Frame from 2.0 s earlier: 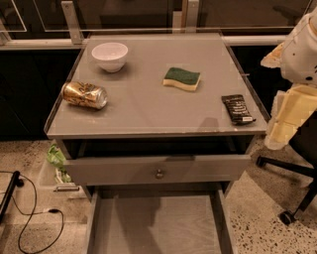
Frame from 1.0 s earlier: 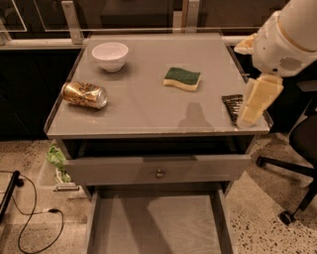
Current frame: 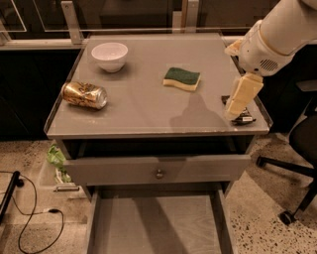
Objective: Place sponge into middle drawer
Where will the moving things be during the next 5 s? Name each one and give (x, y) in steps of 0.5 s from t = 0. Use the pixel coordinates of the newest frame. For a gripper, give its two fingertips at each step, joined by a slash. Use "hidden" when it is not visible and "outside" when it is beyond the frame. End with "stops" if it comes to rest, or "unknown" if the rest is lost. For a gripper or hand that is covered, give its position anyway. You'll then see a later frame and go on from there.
robot gripper: (230, 117)/(226, 51) (218, 112)/(217, 53) (206, 106)/(208, 55) (197, 102)/(202, 57) (193, 99)/(201, 59) (190, 96)/(200, 60) (187, 95)/(198, 62) (184, 94)/(196, 63) (183, 92)/(194, 65) (183, 89)/(192, 67) (183, 86)/(190, 70)

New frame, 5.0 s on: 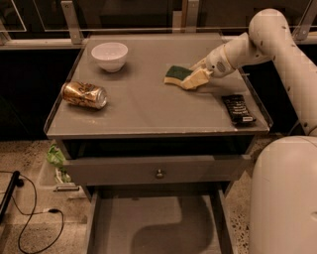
green and yellow sponge: (182, 77) (181, 78) (180, 80) (181, 83) (193, 94) (210, 112) (231, 138) (238, 166) (230, 180) (220, 192) (208, 213)
robot gripper: (183, 86)/(190, 70) (183, 86)/(189, 70) (182, 89)/(187, 71) (184, 93)/(188, 73) (196, 106)/(200, 82) (214, 127)/(216, 99) (234, 156)/(237, 125) (241, 184)/(244, 152) (233, 198)/(235, 167) (223, 209)/(225, 181) (211, 228)/(212, 203)

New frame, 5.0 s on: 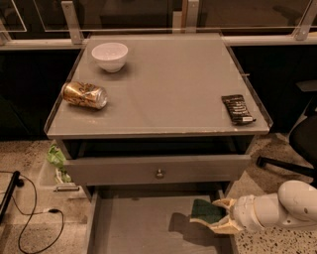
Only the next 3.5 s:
green and yellow sponge: (208, 213) (203, 213) (194, 210) (185, 211) (180, 217) (176, 221) (175, 222) (174, 226)
robot gripper: (211, 228)/(212, 203) (205, 227)/(208, 203) (197, 224)/(200, 201) (187, 224)/(191, 202) (182, 229)/(185, 207) (178, 234)/(181, 211) (177, 235)/(179, 212) (176, 239)/(178, 215)

